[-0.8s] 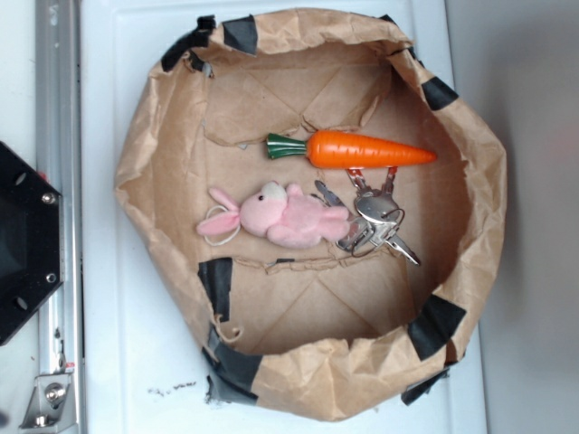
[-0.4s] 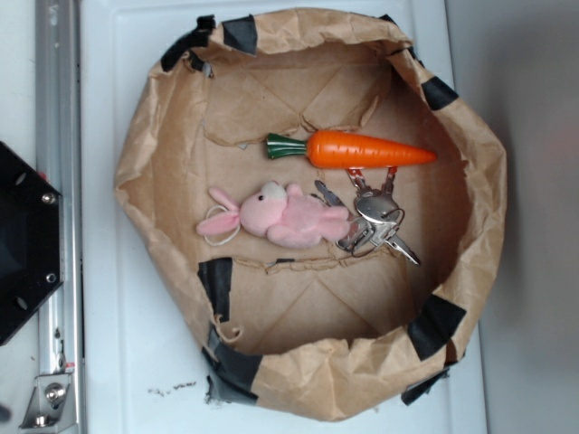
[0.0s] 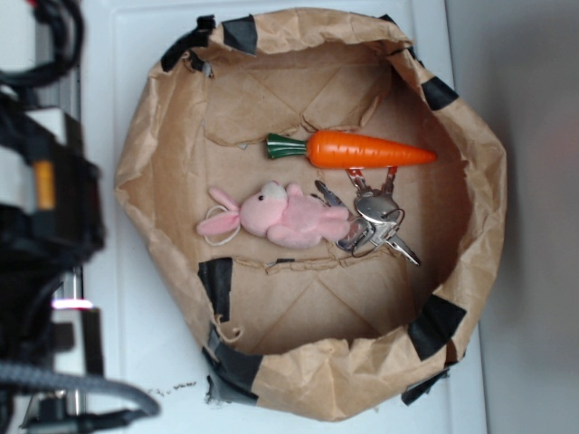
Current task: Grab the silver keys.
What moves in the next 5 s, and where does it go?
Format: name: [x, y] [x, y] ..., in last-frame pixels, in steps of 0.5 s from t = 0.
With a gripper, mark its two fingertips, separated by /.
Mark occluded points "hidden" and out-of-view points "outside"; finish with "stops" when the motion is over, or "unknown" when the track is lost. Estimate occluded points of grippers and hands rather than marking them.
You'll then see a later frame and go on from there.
robot's right gripper: [57, 196]/[64, 335] [186, 218]/[204, 340] [281, 224]/[289, 337] [321, 207]/[328, 306] [336, 198]/[349, 286] [346, 212]/[361, 295] [351, 217]/[368, 299] [359, 239]/[384, 319] [364, 232]/[393, 308] [373, 229]/[398, 291] [383, 247]/[393, 271]

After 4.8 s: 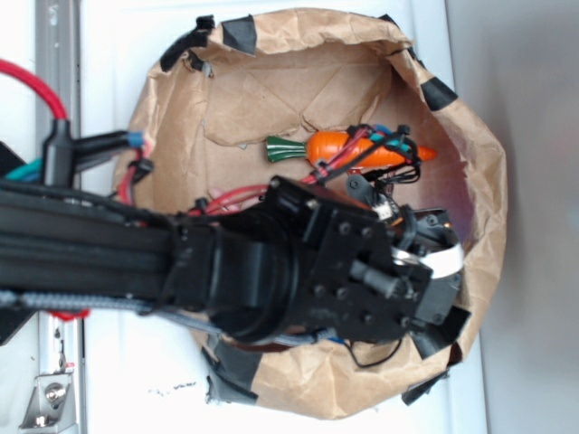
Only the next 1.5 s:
robot's right gripper: [378, 242]/[392, 279] [383, 249]/[391, 269] [367, 251]/[374, 272] [290, 262]/[291, 292]

